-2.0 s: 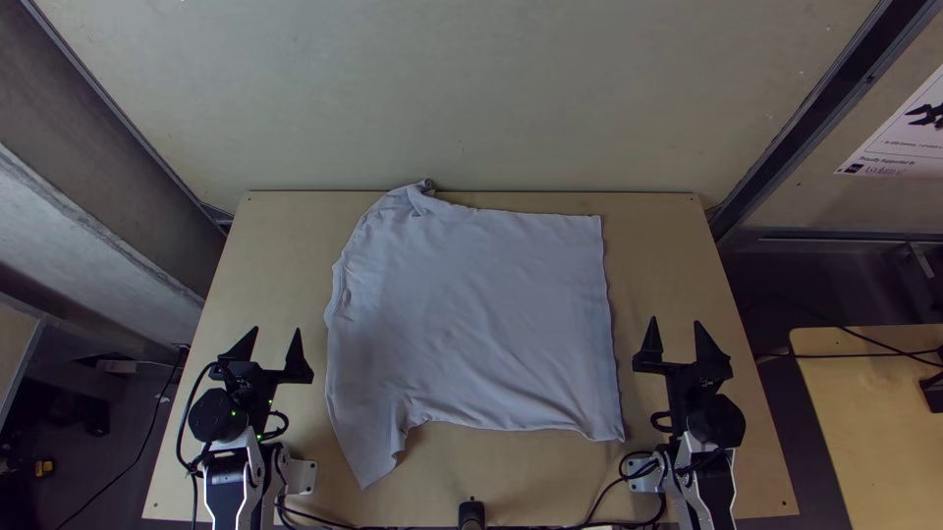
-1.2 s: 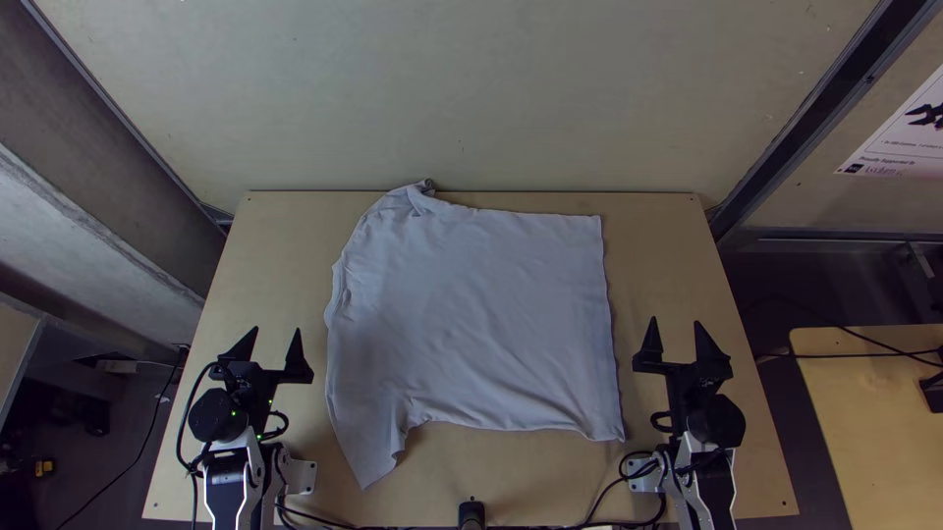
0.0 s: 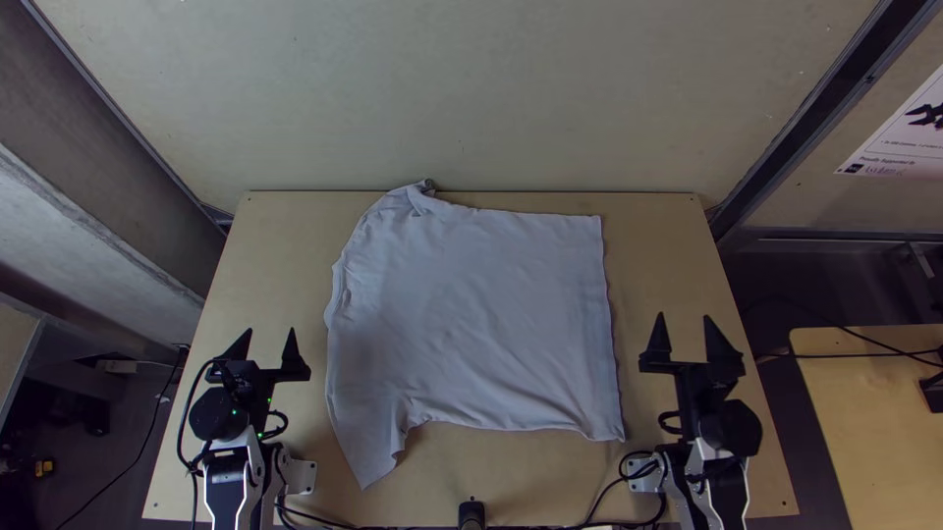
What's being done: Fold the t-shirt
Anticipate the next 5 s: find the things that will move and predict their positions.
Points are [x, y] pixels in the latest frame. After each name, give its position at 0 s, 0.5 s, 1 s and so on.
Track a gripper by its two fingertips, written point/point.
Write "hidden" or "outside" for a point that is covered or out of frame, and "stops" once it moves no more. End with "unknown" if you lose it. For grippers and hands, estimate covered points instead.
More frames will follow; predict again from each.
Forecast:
robot's left gripper: [251, 331]/[298, 330] [224, 269]/[275, 269] [237, 187]/[288, 192] [282, 153]/[326, 156] [329, 154]/[368, 158] [353, 189]/[386, 193] [363, 198]/[395, 203] [364, 197]/[396, 203] [356, 198]/[388, 202] [350, 196]/[382, 200] [341, 190]/[374, 192]
robot's right gripper: [657, 311]/[705, 315] [692, 273]/[751, 275] [678, 198]/[738, 199] [630, 171]/[682, 171] [596, 185]/[641, 185] [583, 190]/[623, 195] [592, 191]/[631, 198] [589, 204]/[625, 213] [579, 207]/[612, 217] [581, 213]/[613, 222] [578, 204]/[610, 214]

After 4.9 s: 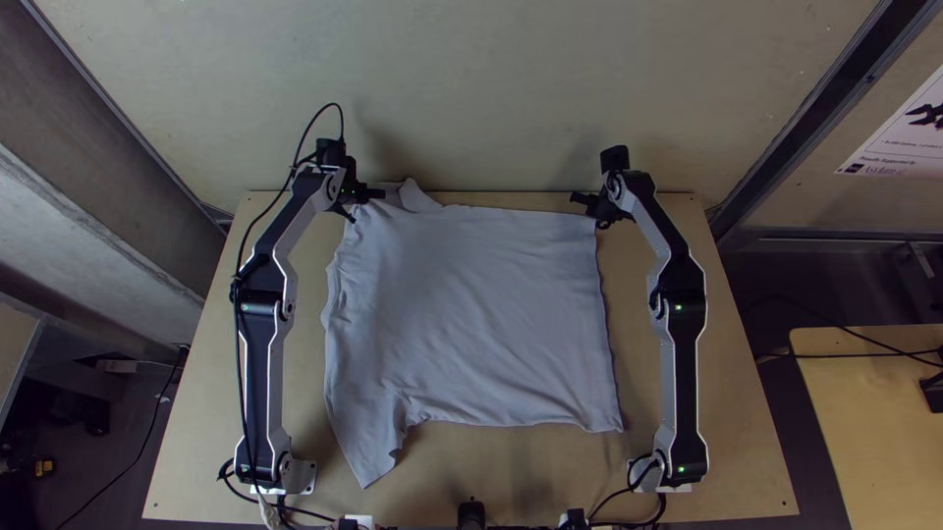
robot's left gripper: [342, 191]/[375, 193] [341, 192]/[374, 193] [344, 192]/[372, 194] [357, 192]/[357, 192] [342, 184]/[348, 183] [342, 201]/[342, 201] [320, 223]/[350, 220] [316, 257]/[346, 255] [335, 286]/[335, 286] [309, 300]/[345, 297] [288, 293]/[329, 291]
robot's right gripper: [579, 208]/[611, 218] [576, 205]/[608, 215] [571, 212]/[603, 221] [567, 202]/[599, 211] [569, 196]/[601, 205] [575, 193]/[610, 200] [577, 209]/[613, 215] [575, 236]/[611, 240] [576, 258]/[612, 261] [593, 264]/[630, 269] [615, 281]/[660, 286]

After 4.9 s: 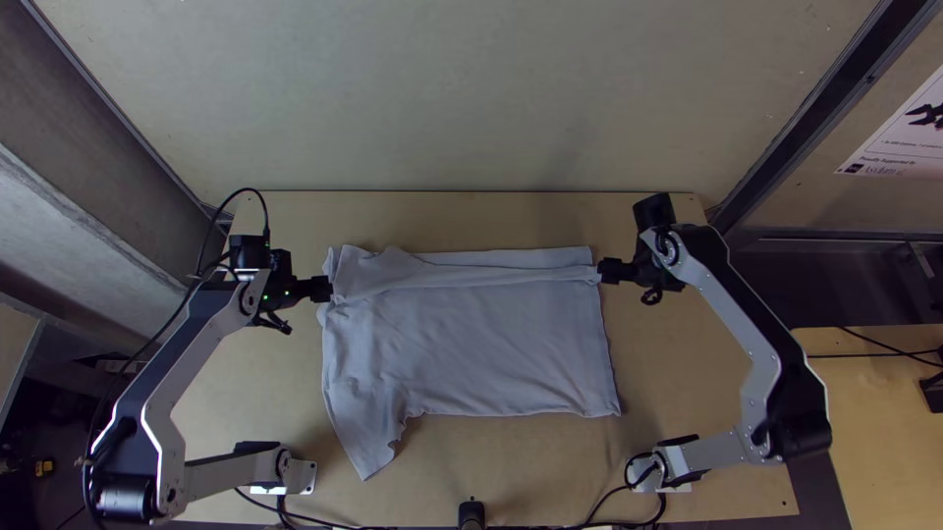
light gray t-shirt: [458, 337] [458, 337] [458, 337] [458, 337] [457, 337] [457, 336] [458, 336] [458, 336] [457, 334] [458, 315] [457, 303]
robot's left gripper: [291, 290]/[330, 287] [308, 336]/[350, 343] [307, 417]/[350, 423] [315, 422]/[355, 433] [321, 422]/[360, 436] [321, 409]/[361, 419] [316, 399]/[356, 408] [315, 398]/[355, 406] [310, 384]/[351, 390] [298, 356]/[340, 361] [297, 309]/[337, 314]
robot's right gripper: [610, 277]/[652, 282] [601, 317]/[647, 325] [603, 335]/[648, 349] [607, 344]/[652, 358] [608, 372]/[653, 382] [606, 407]/[650, 411] [594, 413]/[636, 415] [589, 420]/[629, 412] [593, 407]/[634, 399] [591, 359]/[633, 355] [581, 320]/[623, 318]

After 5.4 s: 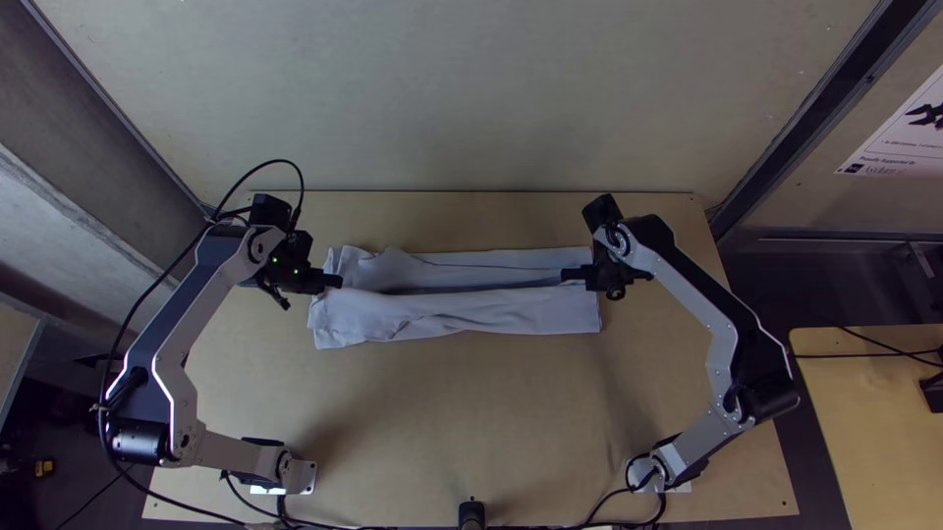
light gray t-shirt: [455, 293] [458, 290] [458, 290] [458, 290] [458, 290] [458, 290] [458, 290] [458, 290] [460, 290] [451, 290] [402, 289]
robot's left gripper: [299, 287]/[338, 292] [314, 265]/[351, 272] [322, 265]/[357, 272] [325, 264]/[359, 269] [316, 258]/[350, 257] [310, 274]/[335, 263] [313, 290]/[335, 278] [328, 293]/[348, 281] [364, 292]/[388, 283] [354, 297]/[382, 287] [273, 288]/[307, 283]
robot's right gripper: [575, 289]/[616, 288] [573, 273]/[612, 273] [570, 265]/[608, 265] [571, 265]/[608, 265] [592, 247]/[631, 249] [623, 190]/[664, 201] [643, 167]/[685, 181] [651, 162]/[694, 178] [655, 162]/[697, 178] [638, 186]/[680, 200] [627, 208]/[669, 220]

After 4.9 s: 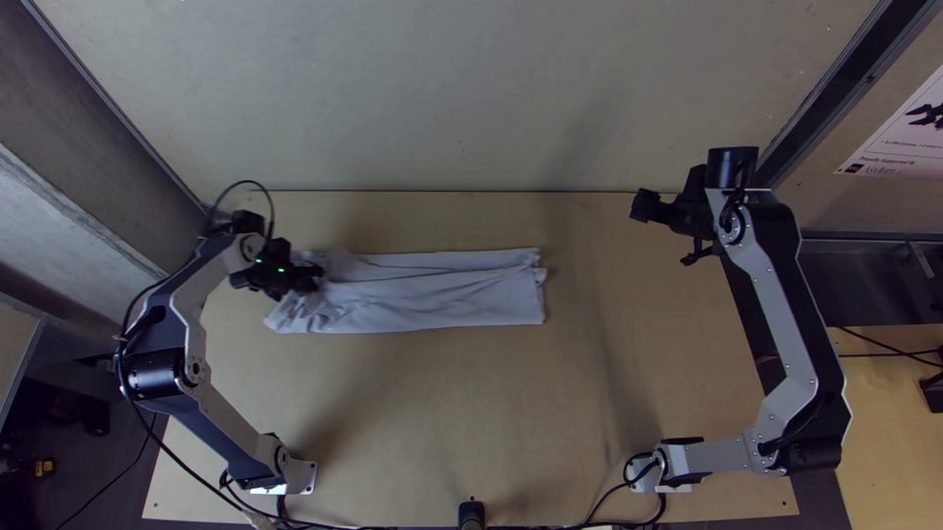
light gray t-shirt: [407, 290] [383, 286] [360, 283] [366, 284] [387, 287] stops
robot's left gripper: [293, 292]/[327, 286] [203, 269]/[244, 269] [241, 239]/[285, 256] [309, 240]/[349, 261] [364, 249]/[398, 273] [465, 265]/[501, 274] [451, 256]/[486, 263] [355, 185]/[398, 191] [222, 184]/[276, 185] [177, 246]/[239, 242] [205, 298]/[262, 296]
robot's right gripper: [630, 204]/[672, 216] [627, 217]/[669, 228] [632, 222]/[674, 233] [645, 238]/[688, 249] [647, 248]/[690, 259] [634, 260]/[676, 270] [638, 243]/[681, 253] [685, 160]/[740, 165] [734, 146]/[800, 150] [735, 257]/[809, 261] [693, 300]/[755, 302]

